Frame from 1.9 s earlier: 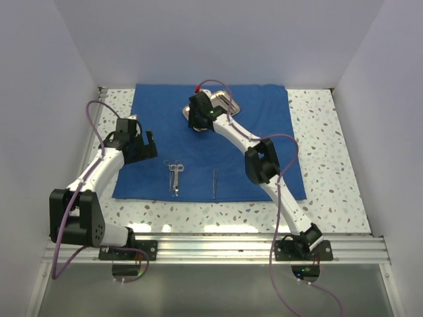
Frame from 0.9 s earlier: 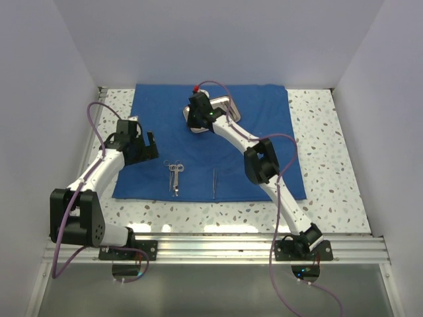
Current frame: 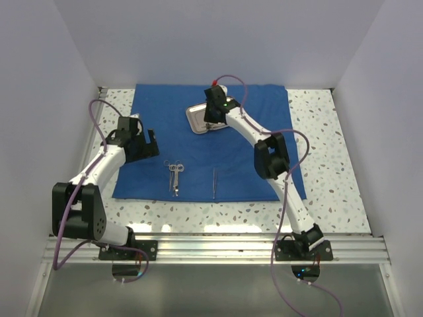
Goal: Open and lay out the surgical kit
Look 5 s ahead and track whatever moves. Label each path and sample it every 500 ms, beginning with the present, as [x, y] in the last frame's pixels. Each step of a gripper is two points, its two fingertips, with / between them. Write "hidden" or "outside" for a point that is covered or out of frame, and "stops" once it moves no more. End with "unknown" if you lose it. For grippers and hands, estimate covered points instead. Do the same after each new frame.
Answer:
flat steel scalpel handle: [209, 118] hidden hidden hidden hidden [256, 177] stops
robot's left gripper: [137, 158]/[157, 153] [138, 152]/[159, 146] [146, 145]/[165, 140] [147, 144]/[166, 138] [147, 144]/[166, 138] [145, 141]/[164, 135] [138, 141]/[158, 135] stops
robot's right gripper: [208, 120]/[208, 120] [229, 123]/[229, 123] [255, 172]/[255, 172] [255, 180]/[255, 180] [241, 149]/[263, 148] [222, 102]/[242, 102] [227, 108]/[237, 109] [233, 112]/[233, 112] [227, 111]/[235, 112] [227, 108]/[232, 109] [234, 113]/[239, 114]

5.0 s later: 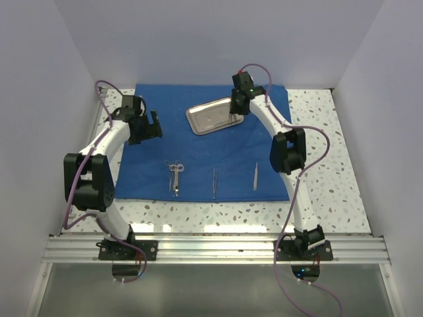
narrow steel tweezers: [234, 112] [235, 112] [235, 112] [238, 103] [225, 122] [217, 168] [217, 181] [219, 185] [221, 188] stops
robot's left gripper: [141, 142]/[161, 136] [141, 142]/[161, 136] [142, 141]/[161, 135] [142, 140]/[162, 134] [146, 138]/[165, 132] [154, 118]/[171, 110] [158, 122]/[175, 114] [161, 127]/[178, 120] [156, 128]/[174, 121] [143, 127]/[163, 121] [142, 129]/[162, 123]
robot's right gripper: [233, 113]/[239, 114] [235, 119]/[238, 120] [236, 118]/[236, 118] [241, 110]/[241, 110] [230, 126]/[230, 126] [218, 175]/[218, 175] [220, 188]/[220, 188] [206, 181]/[224, 181] [221, 112]/[235, 114] [226, 120]/[236, 121] [230, 119]/[233, 120]

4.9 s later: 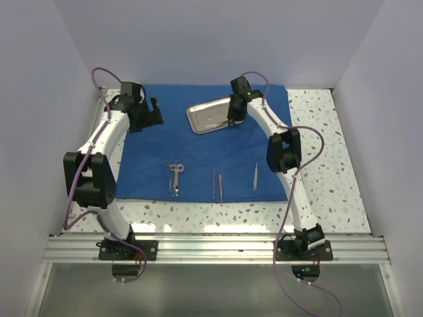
shiny pointed tweezers: [231, 112] [231, 112] [228, 111] [224, 110] [223, 111] [223, 111] [221, 111] [220, 112] [220, 112] [220, 112] [225, 114]
slim steel scalpel handle: [217, 125] [217, 125] [217, 125] [213, 122] [211, 120] stops
robot's right gripper: [230, 120]/[233, 120] [231, 118]/[232, 119] [230, 111]/[231, 111] [229, 94]/[229, 94] [220, 106]/[234, 109] [224, 102]/[238, 103] [223, 104]/[237, 105] [221, 104]/[234, 105] [209, 101]/[223, 101] [215, 111]/[227, 110] [225, 118]/[226, 118]

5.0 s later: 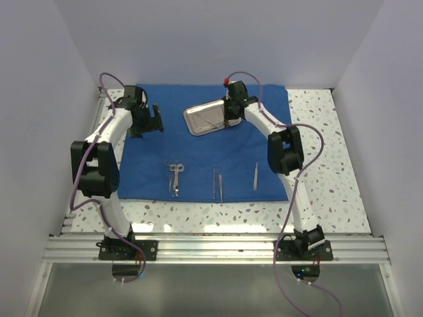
shiny pointed tweezers: [227, 114] [223, 108] [220, 130] [226, 168] [220, 182] [208, 184] stops
robot's left gripper: [143, 136]/[162, 130] [143, 136]/[161, 130] [155, 122]/[171, 115] [189, 124]/[206, 121] [185, 120]/[201, 116] [188, 114]/[205, 109] [187, 108]/[203, 103] [168, 98]/[185, 92] [160, 136]/[180, 132] [155, 142]/[175, 138] [153, 146]/[174, 143]
robot's right gripper: [226, 119]/[226, 119] [224, 118]/[225, 118] [222, 129]/[222, 129] [229, 181]/[229, 181] [222, 193]/[222, 193] [214, 190]/[214, 190] [201, 181]/[215, 175] [211, 147]/[226, 141] [216, 126]/[229, 124] [210, 130]/[220, 129] [215, 128]/[217, 128]

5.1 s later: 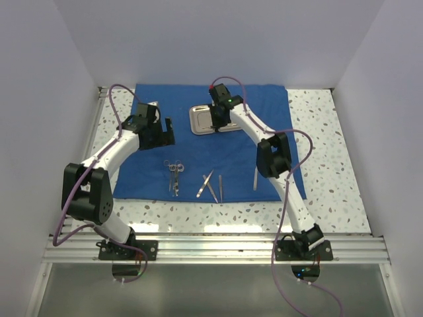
slim steel scalpel handle: [214, 128] [215, 127] hidden hidden [260, 177] stops
robot's left gripper: [153, 146]/[173, 143] [154, 146]/[174, 142] [158, 143]/[178, 139] [169, 147]/[187, 144] [172, 117]/[192, 114] [193, 104]/[212, 108] [220, 114]/[235, 125] [223, 111]/[238, 122] [221, 115]/[235, 126] [223, 116]/[235, 126] [228, 123]/[232, 128]
robot's right gripper: [217, 128]/[217, 128] [219, 126]/[219, 126] [237, 109]/[237, 109] [265, 177]/[265, 177] [259, 186]/[260, 186] [256, 165]/[275, 167] [276, 176]/[296, 178] [269, 178]/[289, 179] [265, 176]/[285, 176] stops

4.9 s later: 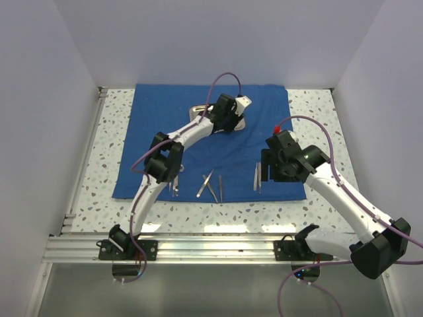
robot's left gripper: [227, 122]/[233, 128] [227, 128]/[229, 130] [221, 123]/[230, 130] [230, 127]/[231, 128] [225, 123]/[229, 126] [211, 116]/[226, 127] [224, 125]/[225, 125] [224, 124]/[224, 124] [210, 117]/[210, 117] [205, 106]/[210, 108] [199, 127]/[204, 130]
robot's right gripper: [265, 177]/[284, 178] [262, 177]/[281, 178] [261, 177]/[280, 178] [257, 176]/[276, 177] [254, 176]/[272, 176] [253, 174]/[271, 175] [253, 175]/[271, 175] [253, 174]/[270, 175] [253, 172]/[269, 173] [255, 170]/[271, 172] [256, 172]/[273, 174]

